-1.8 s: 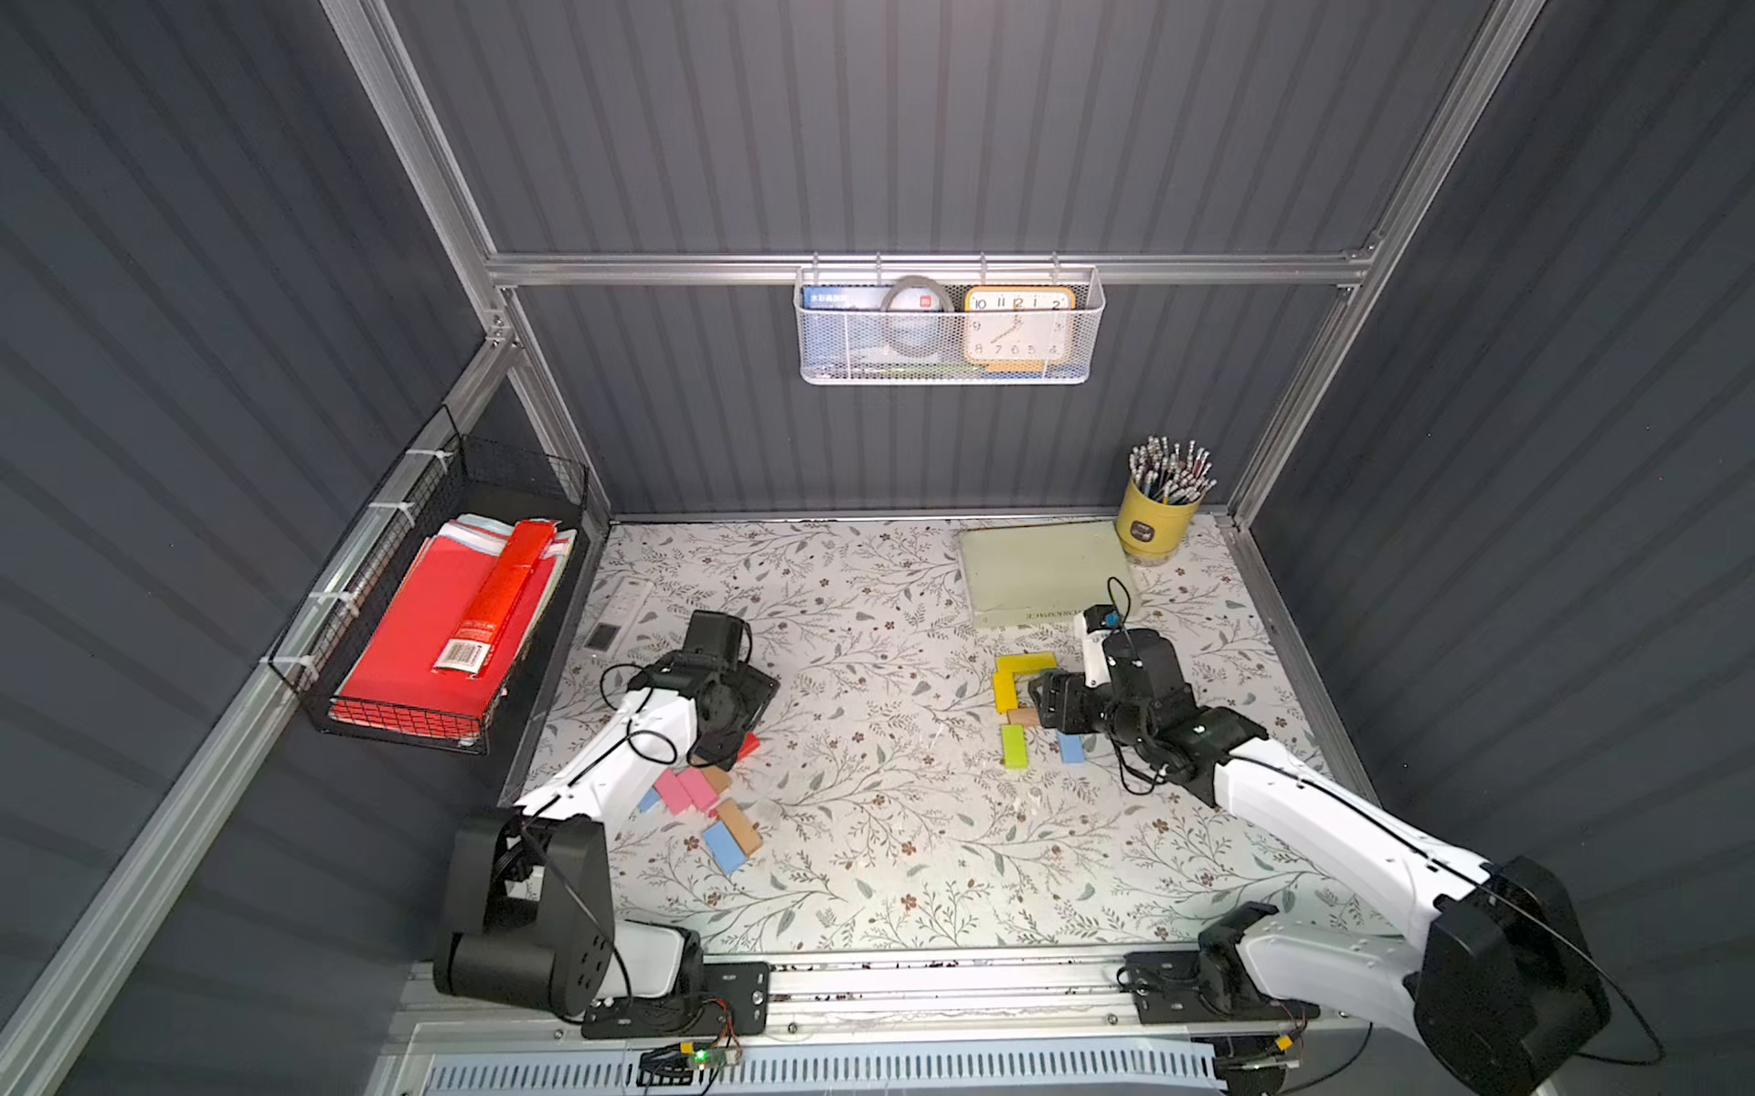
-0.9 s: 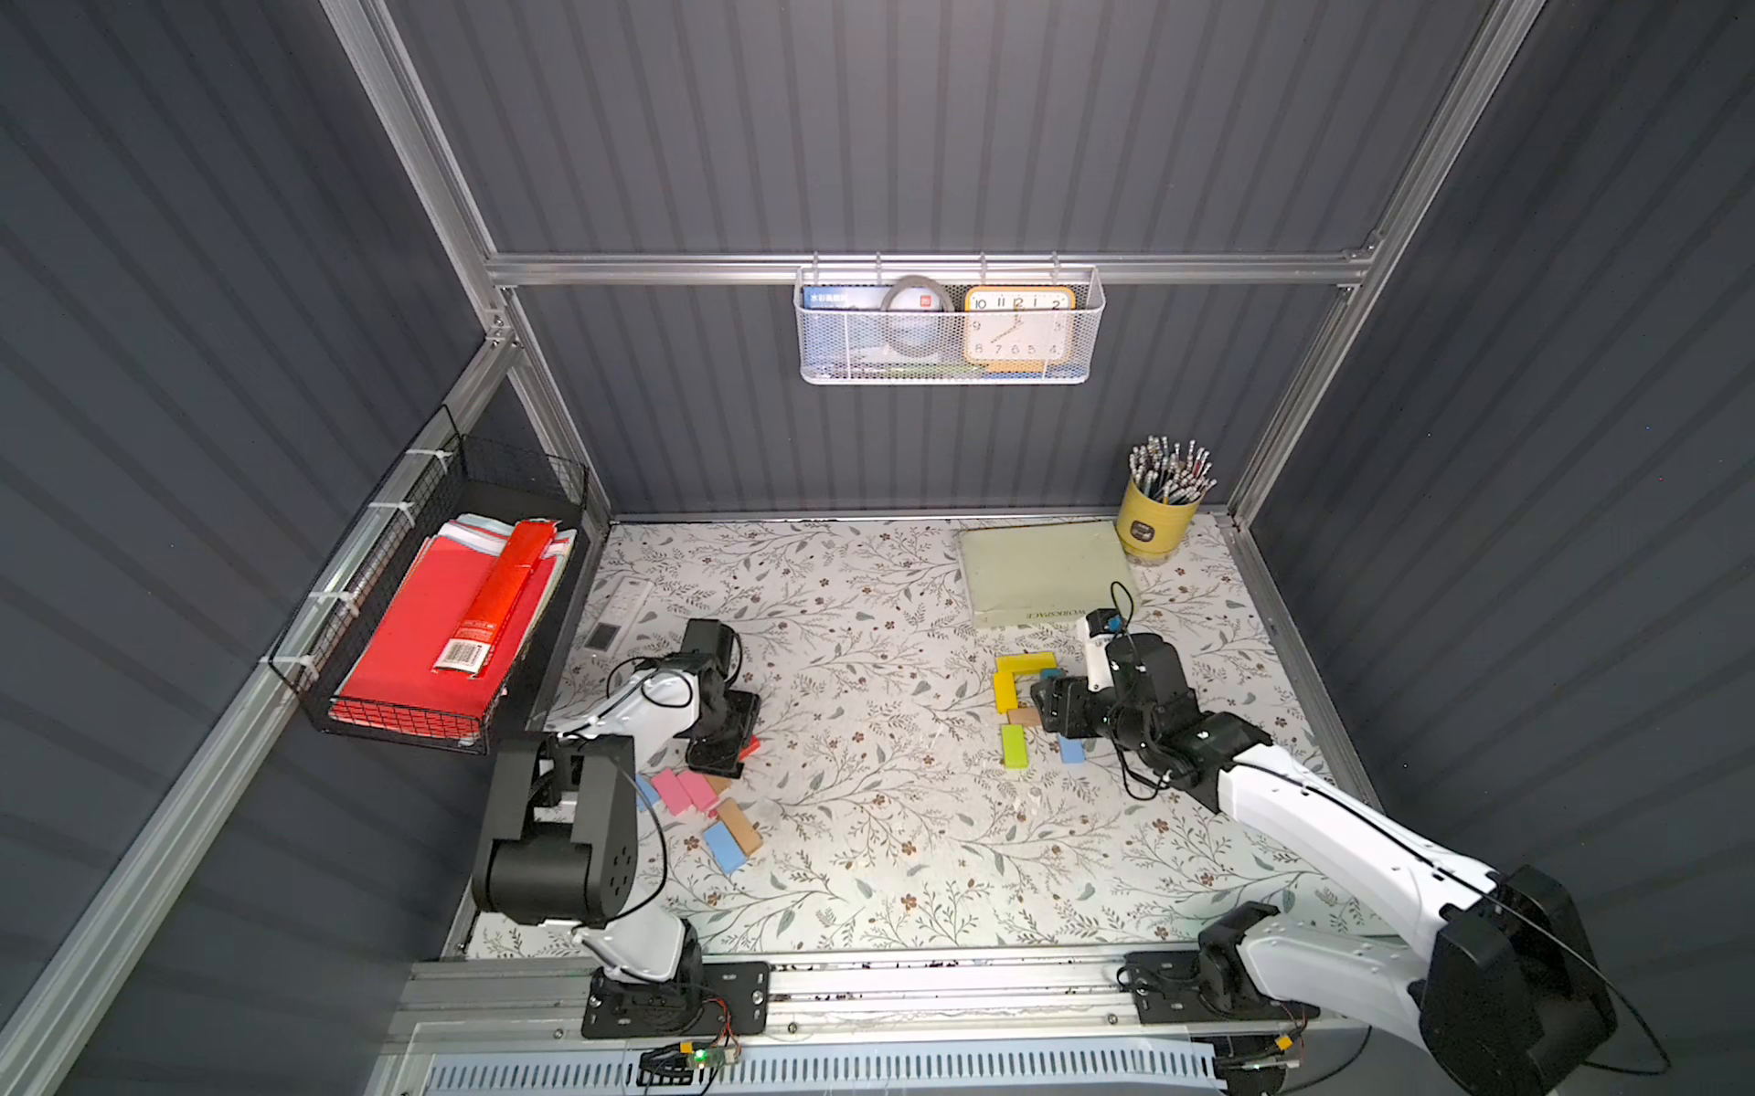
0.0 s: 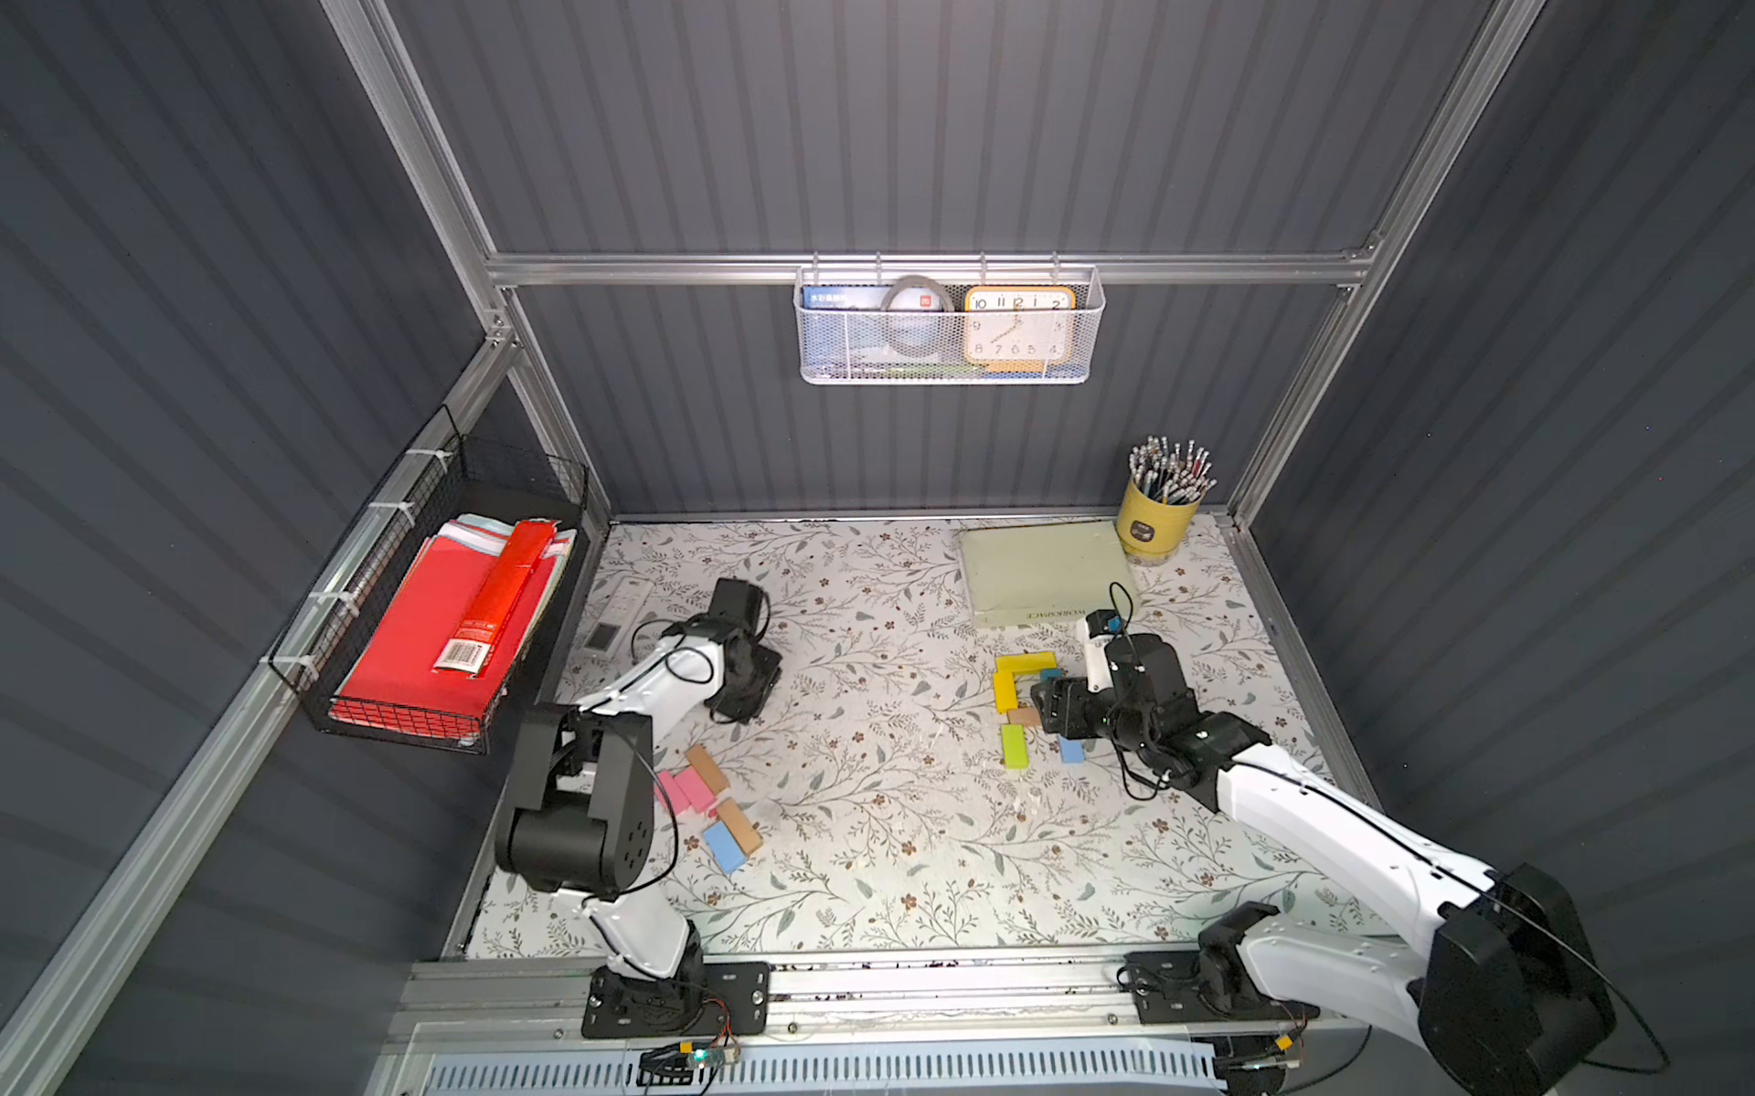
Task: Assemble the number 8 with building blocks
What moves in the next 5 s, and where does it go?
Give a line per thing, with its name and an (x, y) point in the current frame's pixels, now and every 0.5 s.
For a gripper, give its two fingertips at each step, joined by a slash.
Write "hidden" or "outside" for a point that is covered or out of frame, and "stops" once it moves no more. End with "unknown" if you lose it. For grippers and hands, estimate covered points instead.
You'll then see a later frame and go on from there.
robot's left gripper: (759, 698)/(768, 681) (925, 615)/(944, 617) (1079, 717)/(1094, 734) (1086, 735)/(1100, 753) (1058, 764)/(1069, 783) (1057, 779)/(1068, 798) (1042, 788)/(1051, 807) (1030, 775)/(1053, 820) (937, 587)/(1002, 627) (858, 605)/(924, 628) (849, 595)/(917, 614)
robot's right gripper: (1033, 692)/(1080, 690) (1100, 666)/(1149, 678) (1141, 669)/(1190, 689) (1162, 681)/(1213, 704) (1190, 674)/(1239, 704) (1188, 669)/(1236, 698) (1186, 669)/(1233, 698) (1179, 669)/(1227, 698) (1065, 680)/(1113, 667) (1042, 788)/(1035, 734) (1061, 830)/(1043, 784)

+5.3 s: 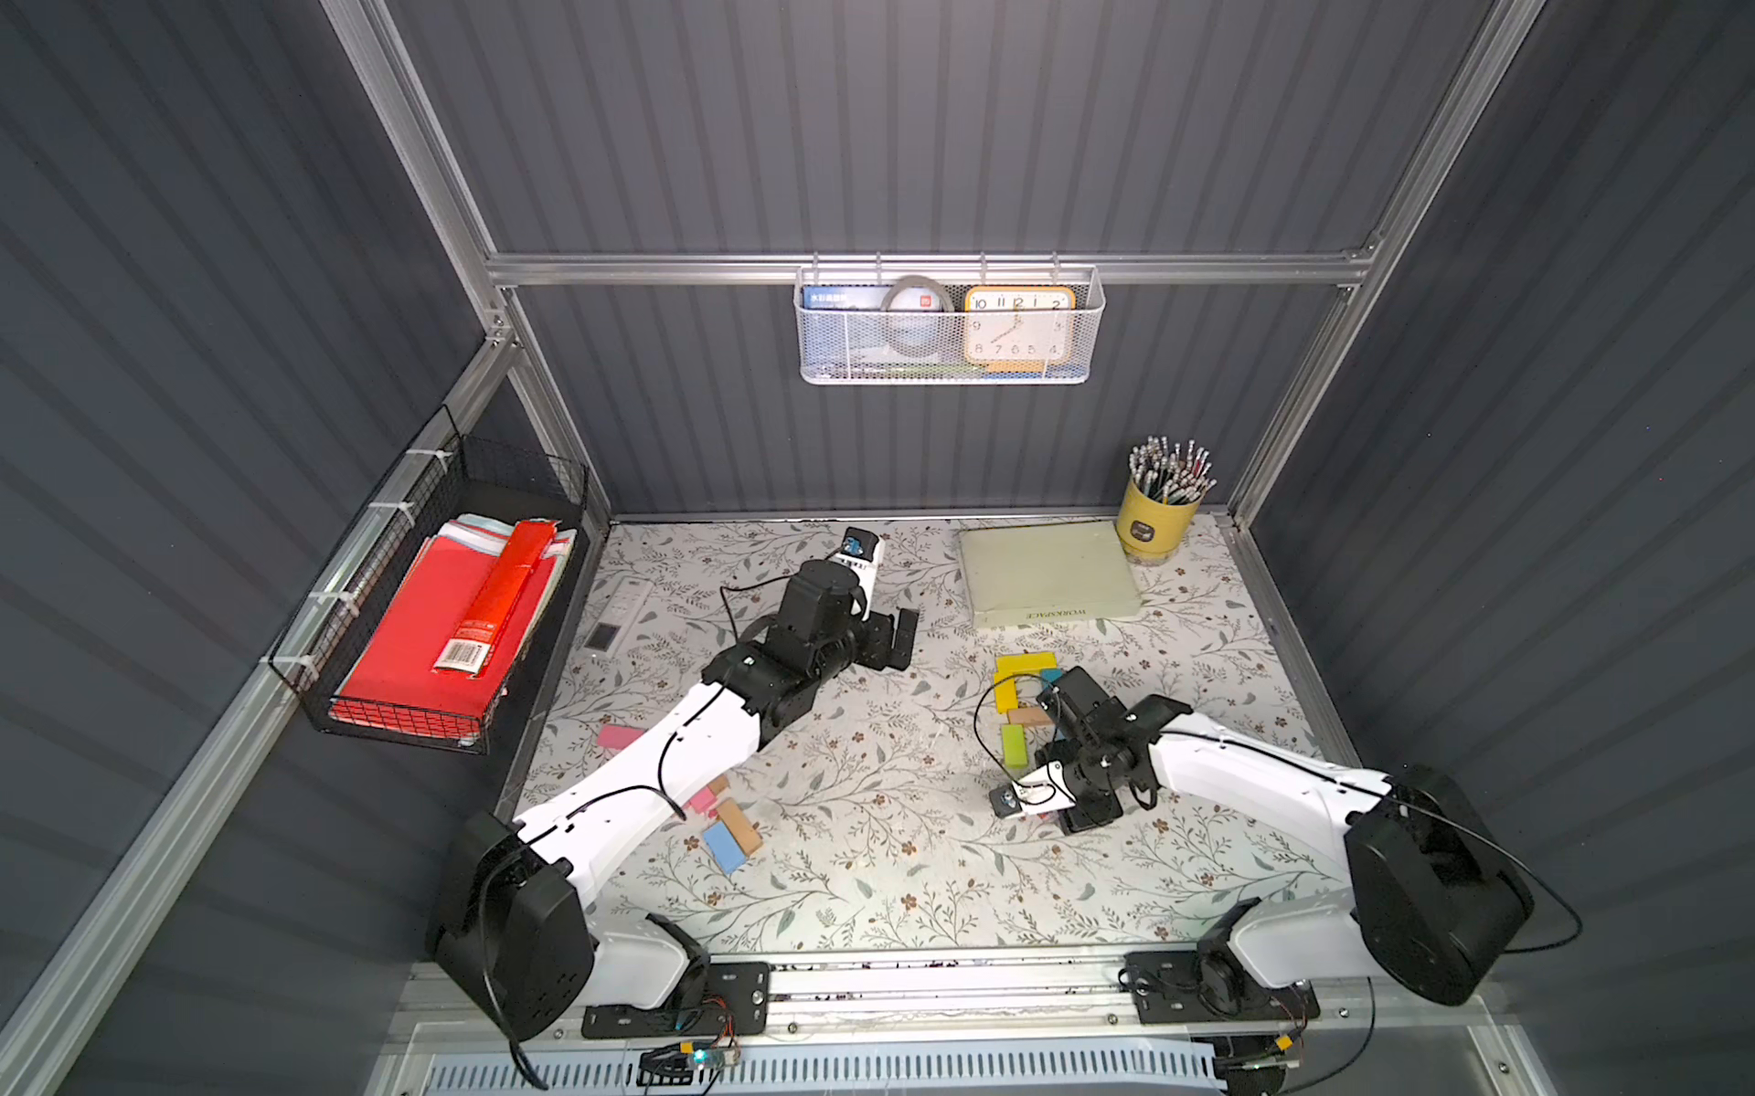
robot's right gripper: (1061, 824)/(1045, 781) (1055, 816)/(1042, 781) (1050, 814)/(1040, 783) (1048, 813)/(1038, 776) (1049, 815)/(1038, 776) (1044, 804)/(1037, 780) stops

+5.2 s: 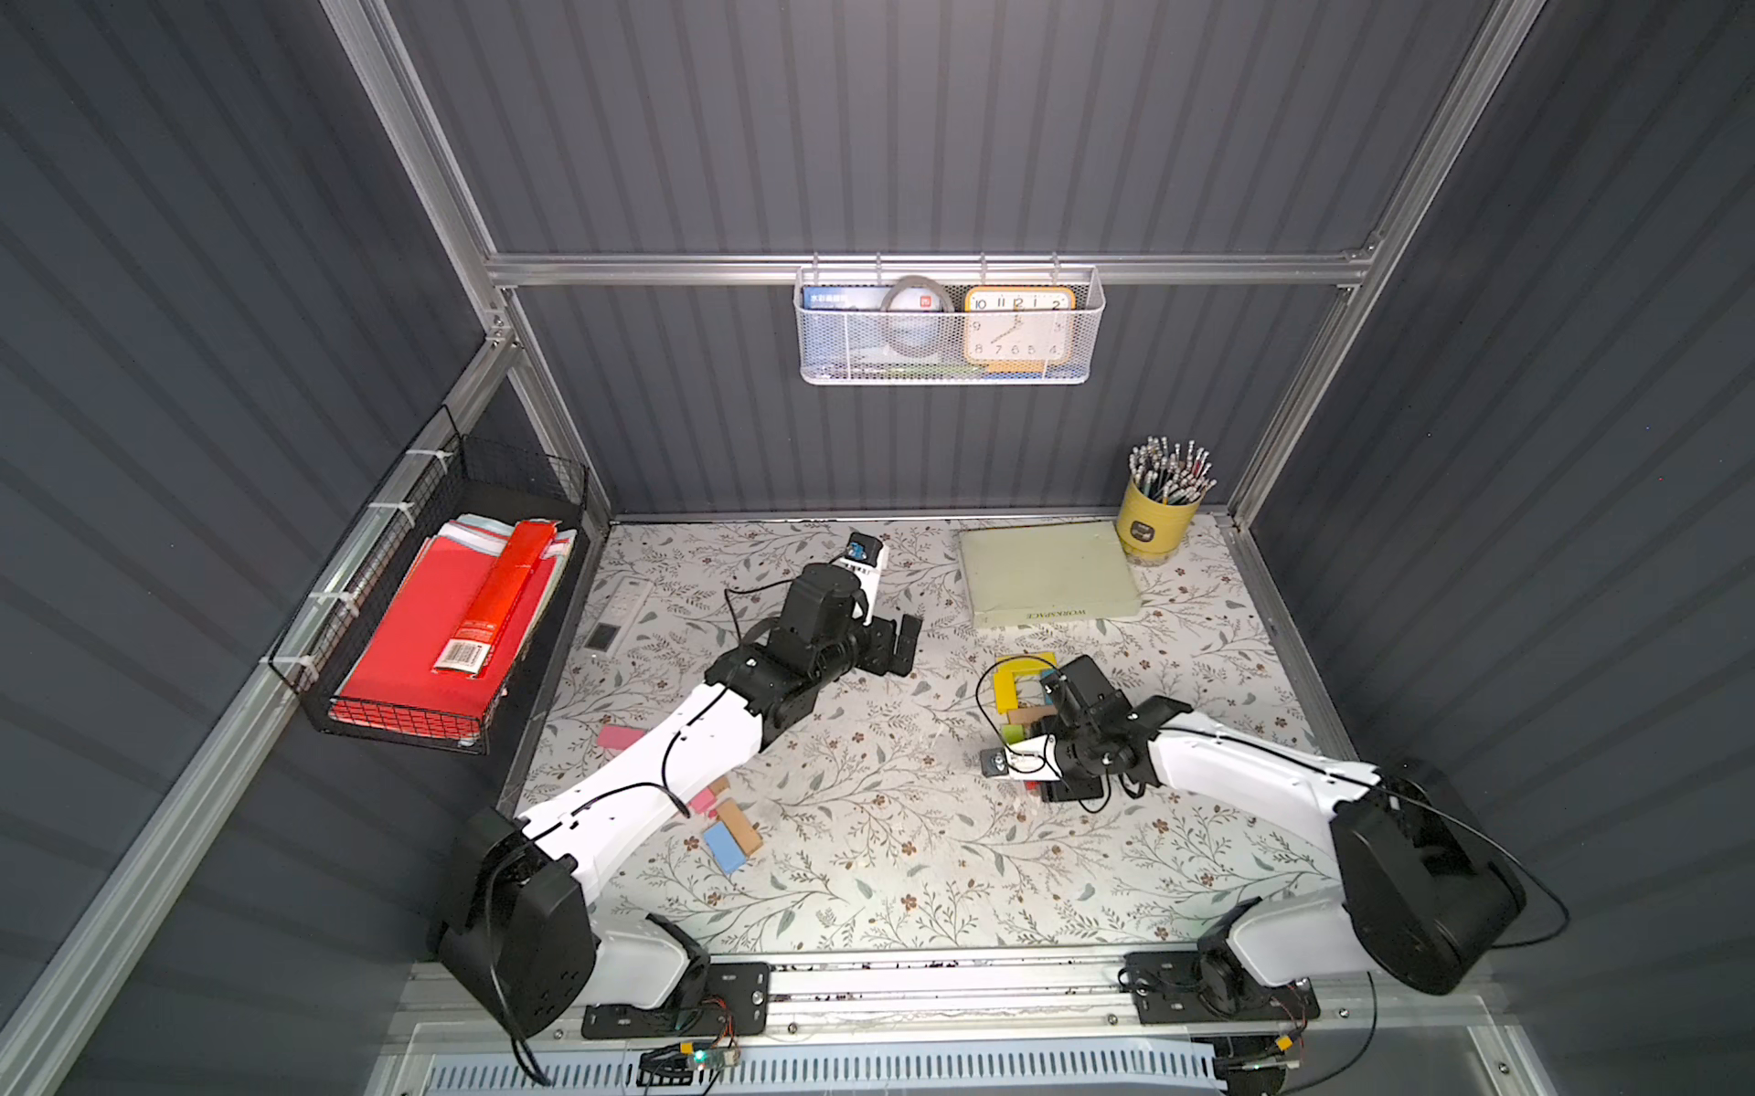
tan wooden block: (707, 767) (707, 767) (707, 767) (707, 767) (707, 767) (707, 767) (707, 767) (723, 757) (847, 680) (861, 674) (867, 677)
robot's left gripper: (853, 600)/(919, 619) (793, 621)/(861, 613) (710, 672)/(769, 635) (671, 744)/(712, 701) (682, 758)/(715, 725) (686, 757)/(712, 732) (690, 751)/(707, 736) (703, 741)/(715, 730) (825, 664)/(835, 652) (839, 661)/(845, 648) (838, 669)/(848, 646)
robot's right gripper: (1040, 787)/(1033, 747) (998, 719)/(1030, 657) (1017, 673)/(1079, 647) (985, 691)/(1037, 669) (989, 702)/(1042, 679) (990, 704)/(1042, 682) (989, 706)/(1042, 683) (989, 710)/(1042, 687) (986, 692)/(1042, 670) (990, 707)/(1044, 679) (984, 717)/(1035, 685)

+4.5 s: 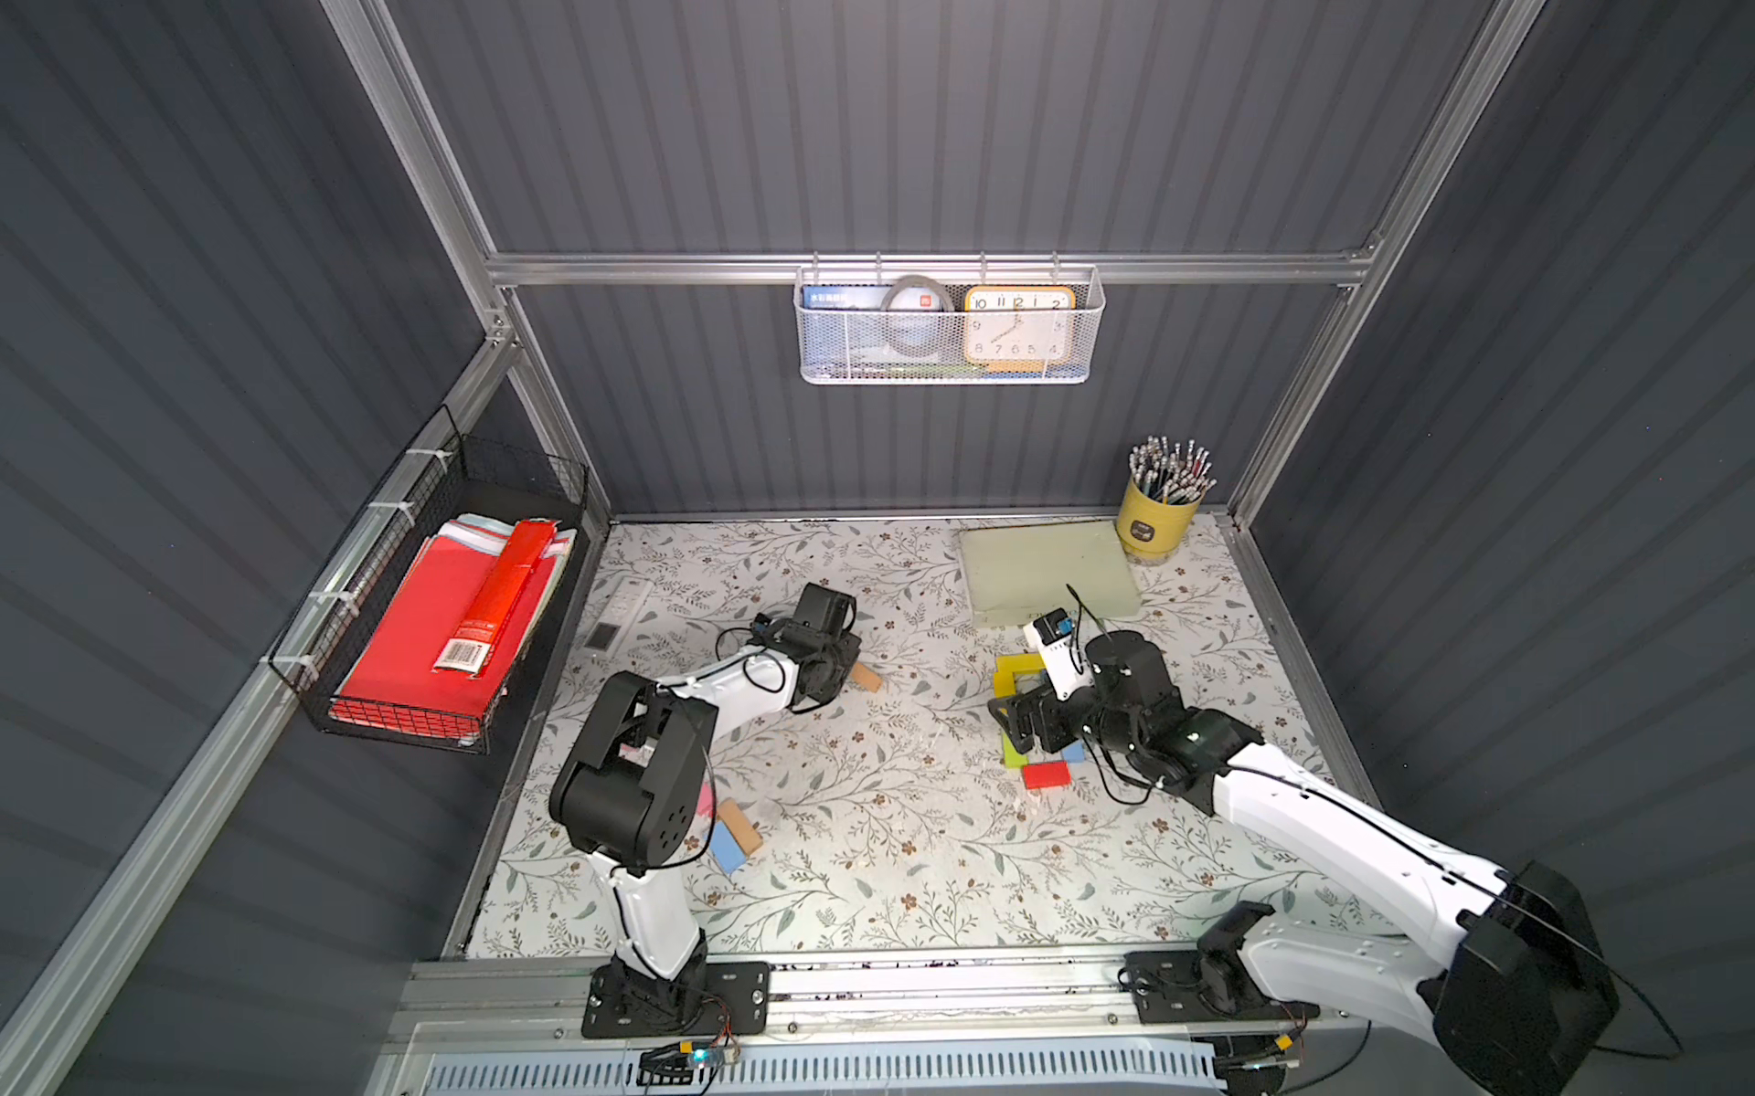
robot's left gripper: (839, 662)/(845, 648) (838, 669)/(848, 646) (774, 633)/(802, 578) (690, 627)/(741, 580) (671, 635)/(730, 595) (666, 634)/(727, 596) (657, 638)/(720, 601) stops
robot's right gripper: (990, 707)/(1044, 679) (984, 717)/(1035, 685) (947, 695)/(992, 662) (845, 688)/(877, 648) (848, 691)/(875, 658) (849, 691)/(865, 668) (849, 697)/(859, 676) (852, 699)/(860, 682) (865, 704)/(867, 688) (880, 694)/(879, 678) (878, 696)/(877, 656)

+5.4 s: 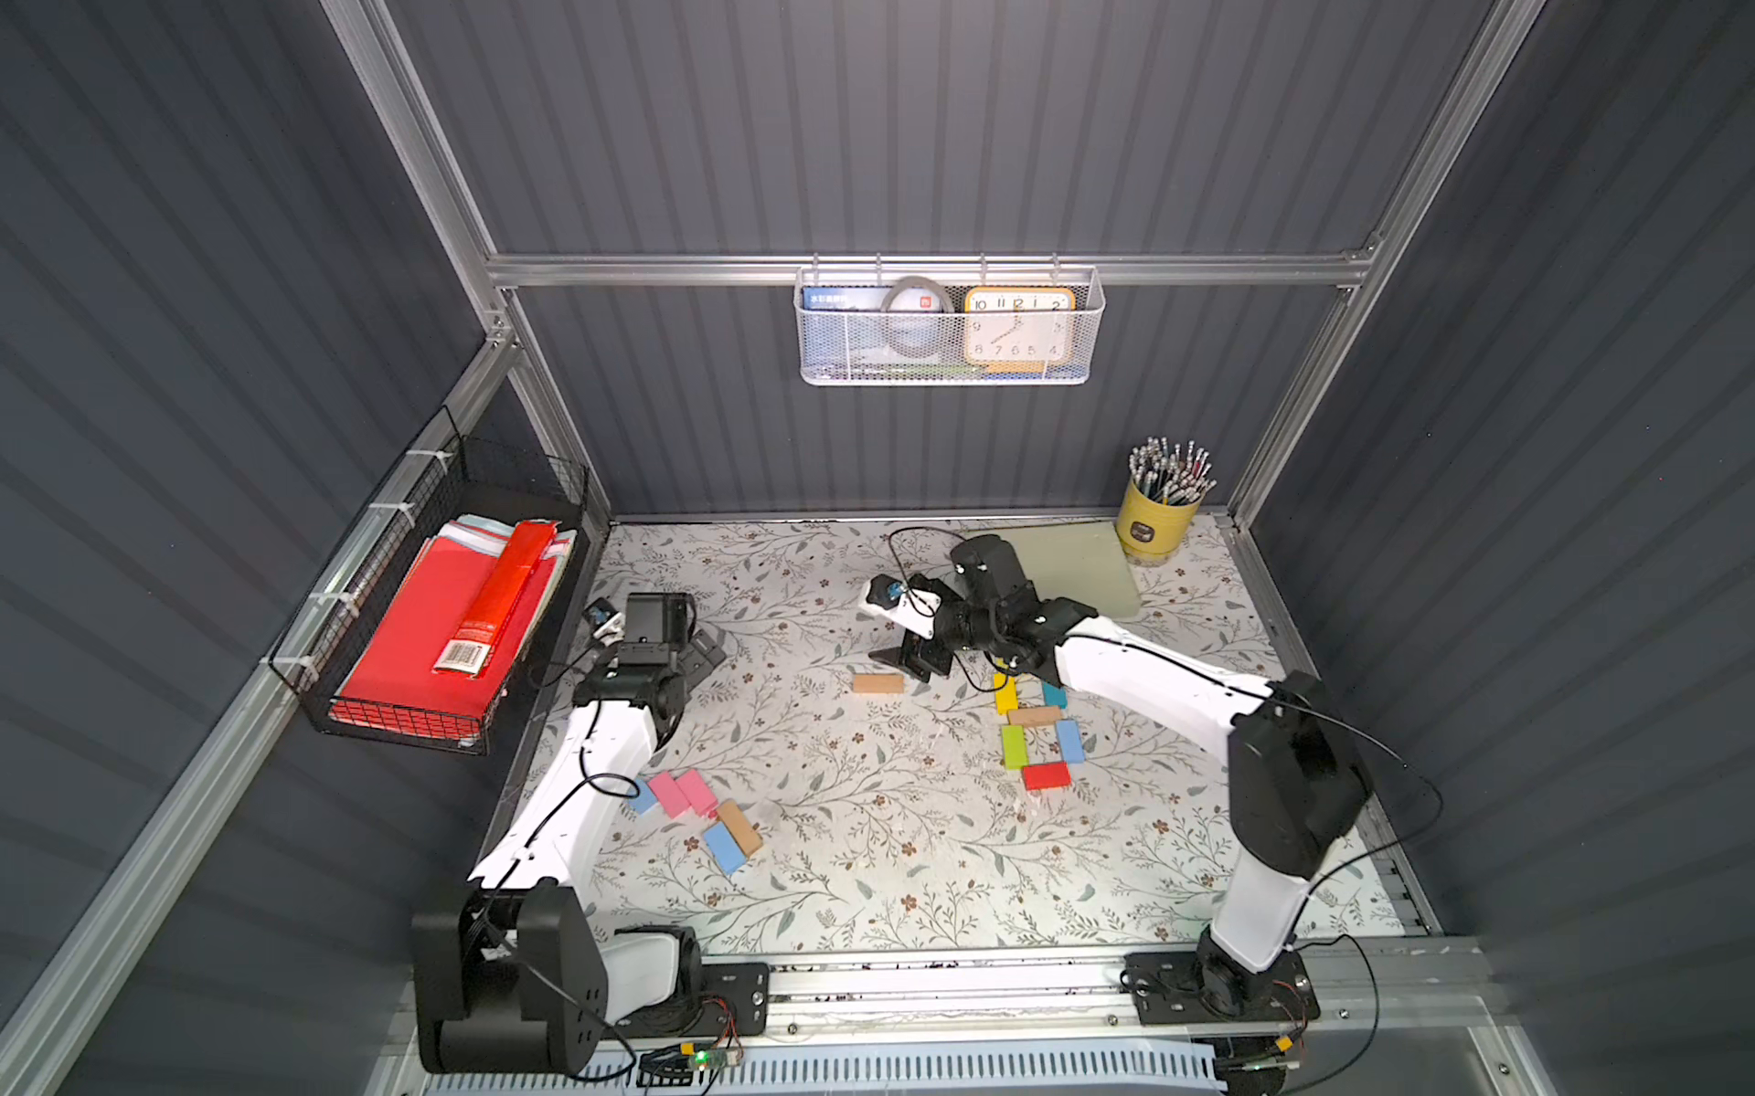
pink block: (694, 789) (694, 789) (694, 789) (694, 789) (694, 789) hidden hidden hidden hidden (847, 712) (847, 712)
robot's left gripper: (640, 693)/(693, 643) (665, 776)/(709, 729) (684, 814)/(721, 769) (687, 817)/(716, 784) (693, 812)/(709, 795) (732, 701)/(746, 690) (823, 728)/(839, 724) (840, 730)/(856, 727) (838, 730)/(866, 725) (801, 672)/(851, 655) (747, 692)/(799, 669)
robot's right gripper: (871, 658)/(883, 606) (916, 703)/(945, 657) (928, 701)/(960, 658) (931, 706)/(963, 663) (934, 713)/(966, 670) (948, 687)/(986, 657) (956, 682)/(997, 659) (958, 686)/(1000, 663) (957, 691)/(1000, 669) (936, 683)/(980, 661) (891, 702)/(934, 676)

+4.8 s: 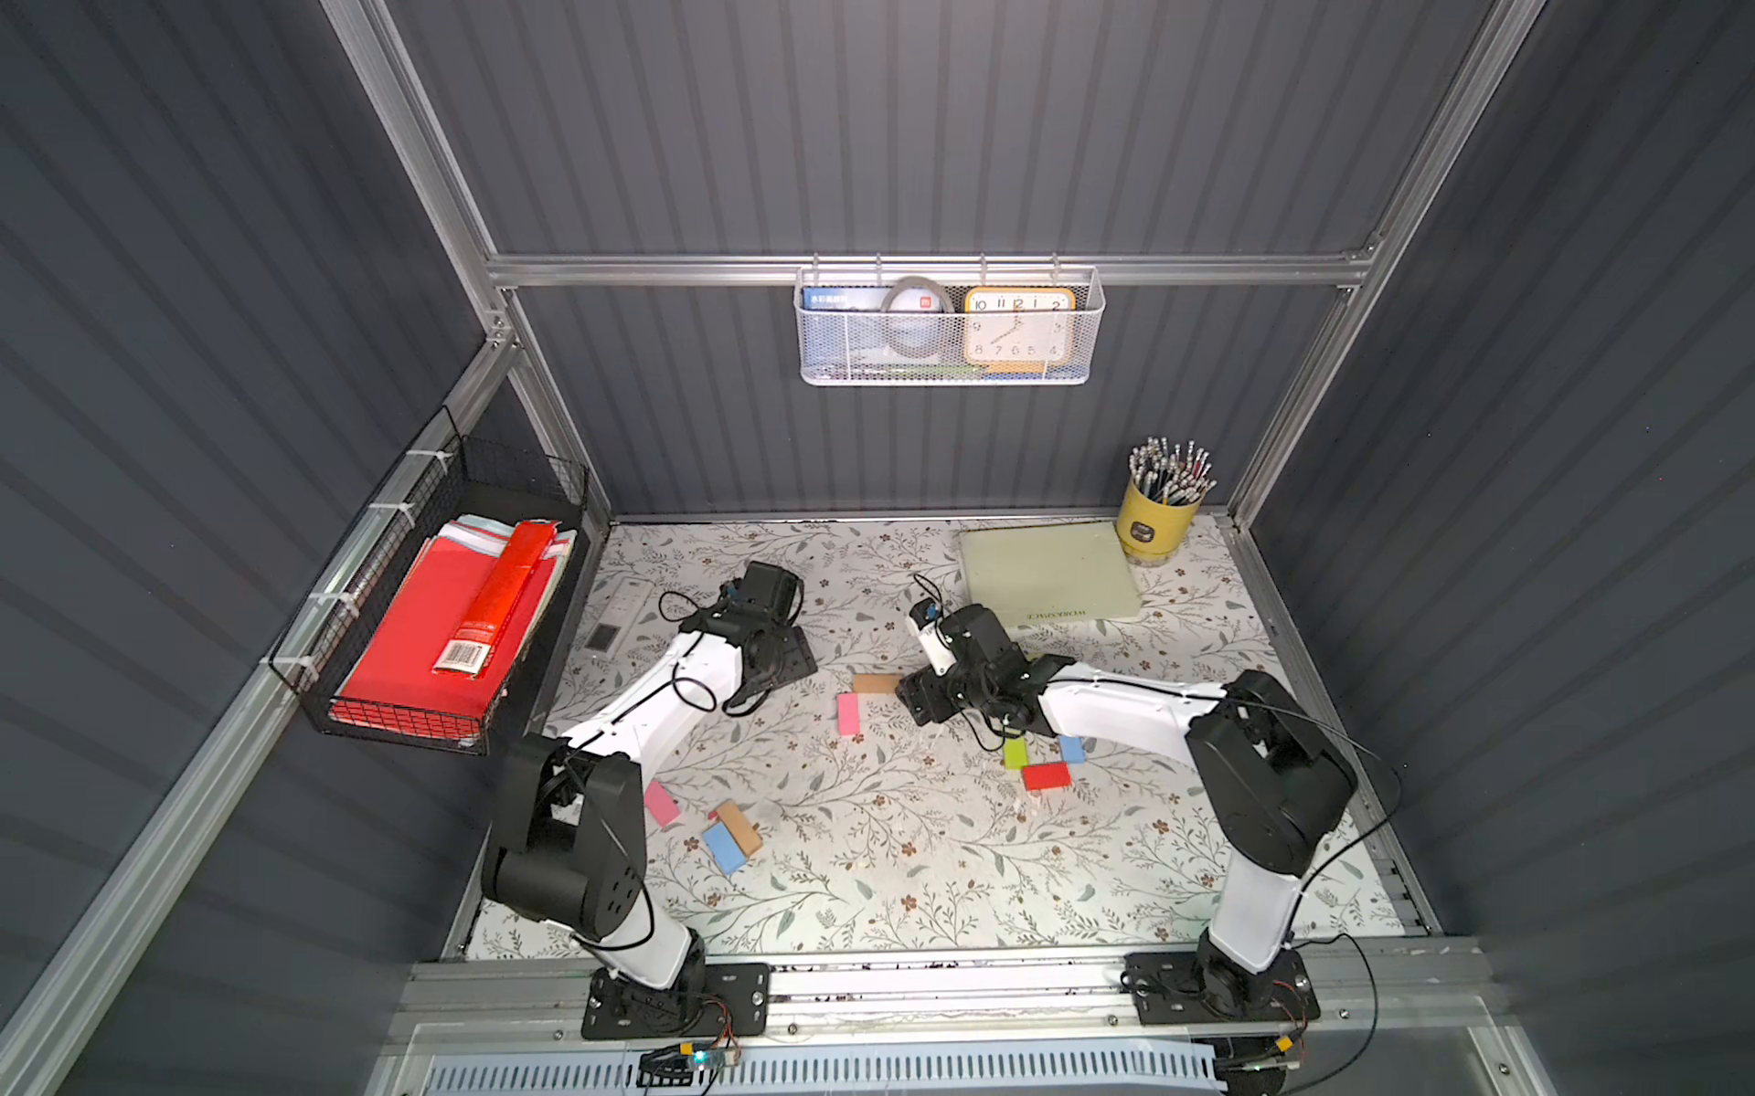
robot's left gripper: (751, 679)/(799, 658) (746, 694)/(805, 669) (748, 705)/(807, 681) (752, 715)/(807, 693) (796, 720)/(846, 705) (822, 718)/(866, 706) (829, 716)/(863, 707) (839, 716)/(859, 711) stops
robot's right gripper: (897, 692)/(940, 667) (896, 704)/(940, 679) (896, 696)/(940, 672) (892, 691)/(936, 667) (894, 668)/(940, 647) (924, 663)/(971, 646) (927, 673)/(974, 657) stops

